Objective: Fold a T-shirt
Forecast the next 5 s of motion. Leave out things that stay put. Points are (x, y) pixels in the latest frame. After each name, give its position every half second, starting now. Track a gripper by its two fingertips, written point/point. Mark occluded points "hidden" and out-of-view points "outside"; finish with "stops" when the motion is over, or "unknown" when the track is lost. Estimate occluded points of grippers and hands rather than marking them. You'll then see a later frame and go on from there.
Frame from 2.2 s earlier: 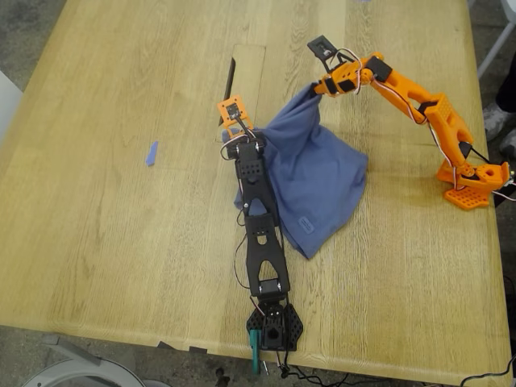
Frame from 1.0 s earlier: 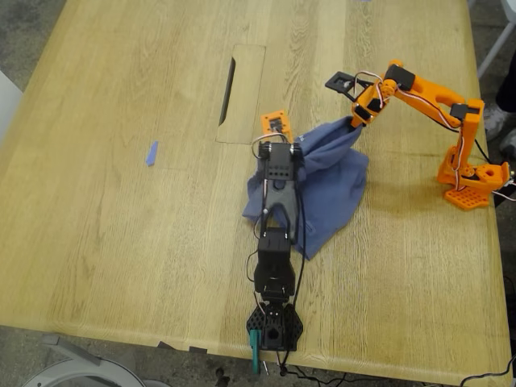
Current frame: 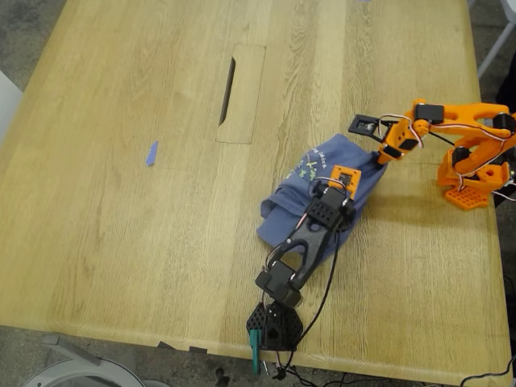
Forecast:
blue T-shirt: (320, 198) (326, 205) (329, 209) (330, 212) (330, 213) (330, 215) stops
left gripper: (329, 210)/(334, 213) (339, 235)/(344, 238) (340, 252)/(345, 256) (334, 257)/(346, 266) (321, 242)/(350, 262) (307, 226)/(355, 259) (304, 221)/(356, 253) (306, 219)/(354, 247) (312, 219)/(350, 240) (318, 219)/(345, 234) (317, 217)/(335, 227)
right gripper: (376, 160)/(380, 164) (388, 176)/(392, 179) (391, 189)/(395, 193) (391, 193)/(394, 200) (388, 181)/(389, 193) (386, 169)/(385, 187) (386, 170)/(387, 191) (384, 173)/(388, 193) (378, 173)/(381, 189) (372, 174)/(374, 186) (368, 177)/(370, 187)

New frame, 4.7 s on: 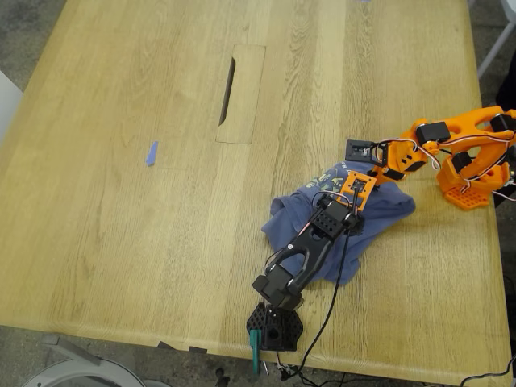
left gripper: (321, 219)/(343, 231) (314, 216)/(330, 223) (305, 213)/(316, 216) (289, 213)/(298, 214) (278, 212)/(287, 212) (295, 202)/(304, 203) (295, 205)/(303, 206) (283, 217)/(292, 217) (272, 229)/(280, 228) (254, 238)/(261, 236) (235, 249)/(241, 245)
right gripper: (370, 174)/(372, 185) (366, 178)/(369, 189) (364, 183)/(368, 193) (382, 182)/(387, 193) (394, 180)/(399, 191) (363, 179)/(367, 190) (358, 183)/(363, 194) (371, 189)/(377, 199) (384, 195)/(390, 205) (403, 170)/(406, 181) (421, 145)/(422, 155)

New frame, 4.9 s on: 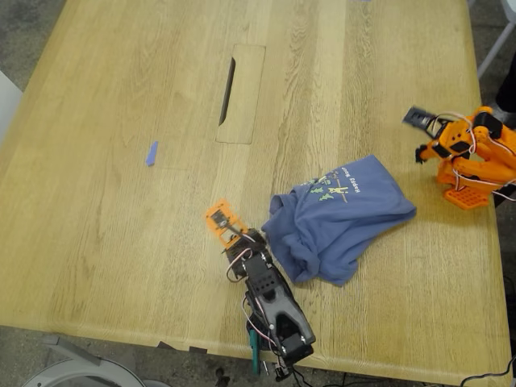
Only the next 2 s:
left gripper: (239, 246)/(246, 242) (215, 262)/(219, 256) (207, 275)/(209, 270) (201, 286)/(202, 281) (200, 296)/(200, 290)
right gripper: (418, 151)/(419, 161) (433, 123)/(431, 131) (447, 119)/(446, 125) (452, 119)/(451, 124) (453, 117)/(451, 123)

